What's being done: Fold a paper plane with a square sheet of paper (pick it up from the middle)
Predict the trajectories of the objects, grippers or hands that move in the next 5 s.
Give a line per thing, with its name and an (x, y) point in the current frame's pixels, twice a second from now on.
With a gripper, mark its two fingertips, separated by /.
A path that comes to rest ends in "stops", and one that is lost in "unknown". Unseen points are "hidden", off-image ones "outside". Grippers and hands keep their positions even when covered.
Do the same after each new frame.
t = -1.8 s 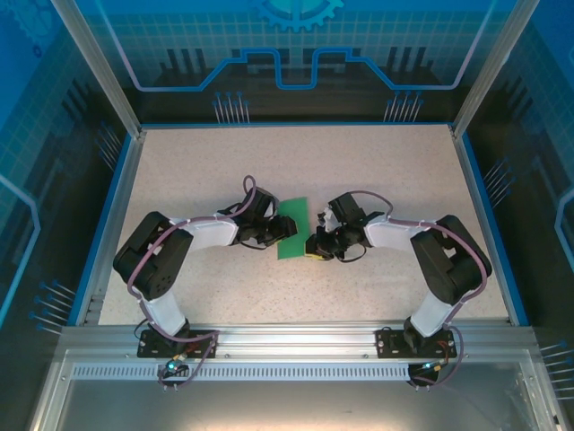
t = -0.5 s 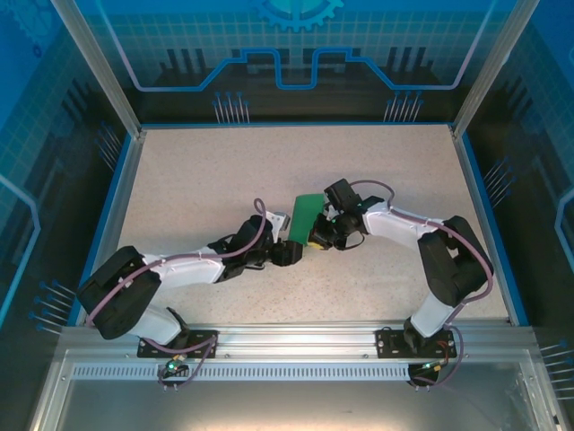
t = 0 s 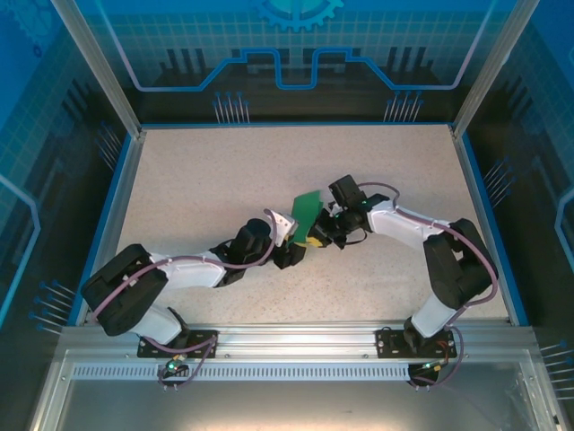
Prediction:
green folded paper: (307, 217) (307, 214) (307, 217) (308, 221) (309, 228) (309, 234) (308, 236) (307, 238) (307, 239) stops
robot's left gripper: (293, 236)/(305, 247) (300, 237)/(309, 248) (306, 236)/(310, 242) (306, 241)/(307, 241) (306, 248)/(307, 249) (309, 249)/(310, 249) (306, 251)/(307, 251) (300, 250)/(301, 250) (301, 253)/(302, 253) (304, 259)/(306, 259) (300, 260)/(304, 260)
robot's right gripper: (309, 241)/(309, 241) (310, 236)/(310, 236) (309, 236)/(309, 236) (309, 223)/(321, 235) (326, 225)/(341, 234) (322, 225)/(334, 232) (302, 217)/(313, 220) (305, 226)/(316, 228) stops

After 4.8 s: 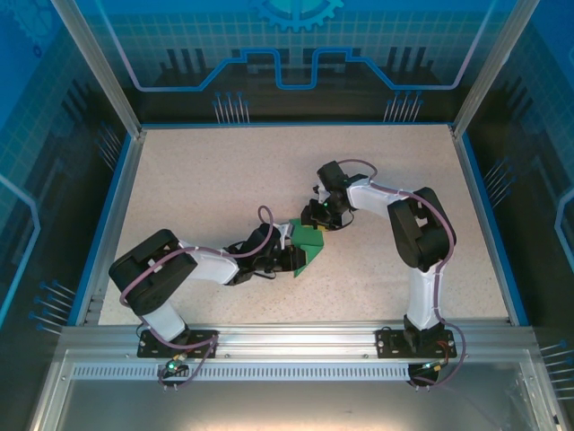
robot's left gripper: (302, 259)/(306, 259) (300, 260)/(303, 260) (297, 263)/(299, 263) (297, 260)/(299, 260) stops

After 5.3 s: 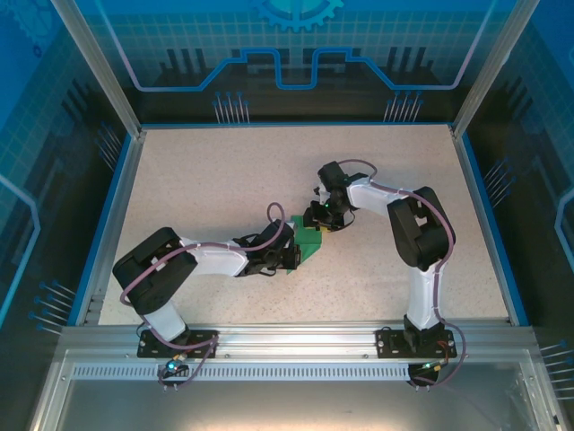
robot's left gripper: (296, 257)/(297, 257) (295, 257)/(297, 257) (295, 257)/(297, 257) (294, 256)/(295, 256) (294, 256)/(295, 256) (294, 256)/(296, 256) (291, 253)/(298, 253) (293, 245)/(296, 244) stops
robot's right gripper: (307, 228)/(317, 230) (307, 228)/(317, 230) (306, 227)/(316, 229) (307, 230)/(317, 231) (308, 241)/(319, 241) (310, 245)/(321, 246) stops

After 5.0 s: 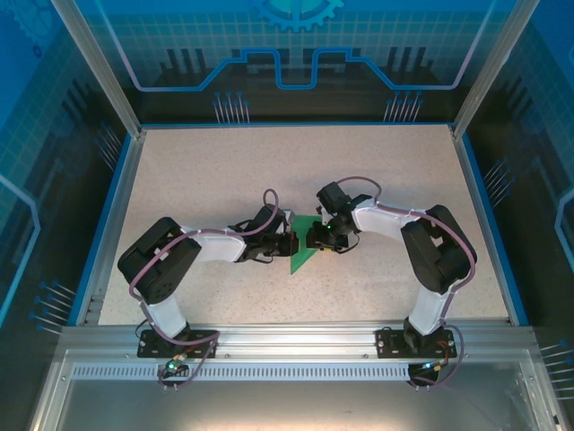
robot's left gripper: (296, 246)/(296, 246) (296, 246)/(297, 246) (295, 246)/(296, 246) (295, 245)/(296, 245) (290, 238)/(295, 238) (288, 250)/(294, 248) (299, 257)/(303, 256) (296, 263)/(299, 262) (295, 265)/(297, 264) stops
robot's right gripper: (310, 247)/(321, 249) (310, 249)/(321, 251) (311, 250)/(322, 250) (311, 250)/(322, 251) (312, 251)/(323, 251) (312, 251)/(323, 251) (313, 251)/(322, 251) (313, 251)/(322, 251) (313, 251)/(322, 251) (312, 250)/(322, 251) (313, 235)/(319, 236)

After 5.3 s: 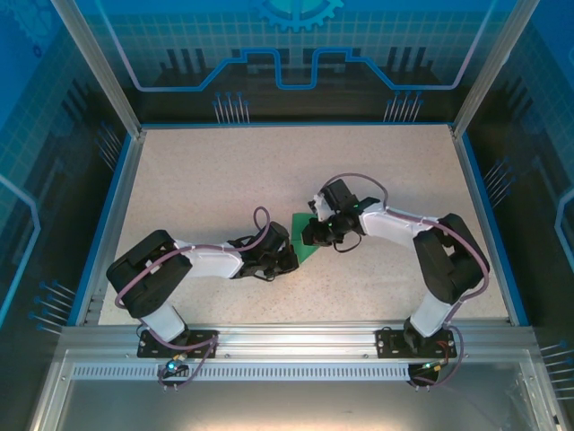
robot's right gripper: (304, 242)/(305, 243) (300, 255)/(301, 255) (303, 254)/(304, 255) (318, 234)/(319, 235) (306, 250)/(307, 250) (302, 259)/(303, 259) (317, 245)/(318, 245) (325, 229)/(326, 230) (307, 253)/(308, 253) stops

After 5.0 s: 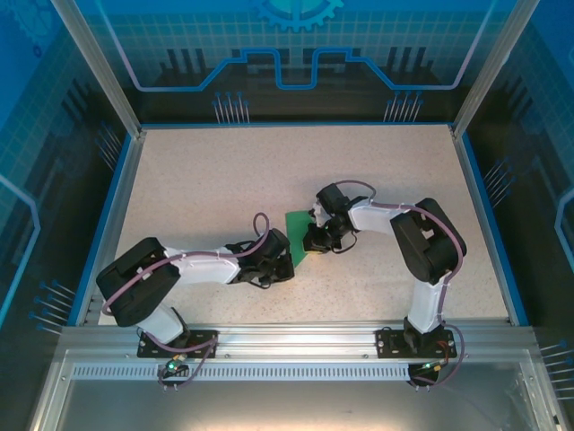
green folded paper: (301, 234) (305, 231) (305, 230) (306, 230) (306, 230) (307, 221) (316, 210) (323, 219) (322, 226) (322, 234) (324, 235)
robot's left gripper: (289, 274)/(290, 274) (284, 254)/(293, 252) (285, 246)/(295, 243) (285, 245)/(294, 242) (282, 243)/(291, 241) (270, 237)/(288, 232) (252, 221)/(280, 216) (262, 222)/(288, 226) (289, 235)/(304, 245) (300, 237)/(309, 245) (304, 238)/(308, 242)
robot's right gripper: (306, 251)/(307, 251) (310, 221)/(320, 223) (316, 231)/(328, 235) (310, 235)/(320, 238) (306, 236)/(315, 239) (307, 234)/(308, 234) (313, 212)/(314, 212) (315, 220)/(316, 220) (314, 230)/(315, 231) (312, 232)/(314, 234) (318, 224)/(329, 236)

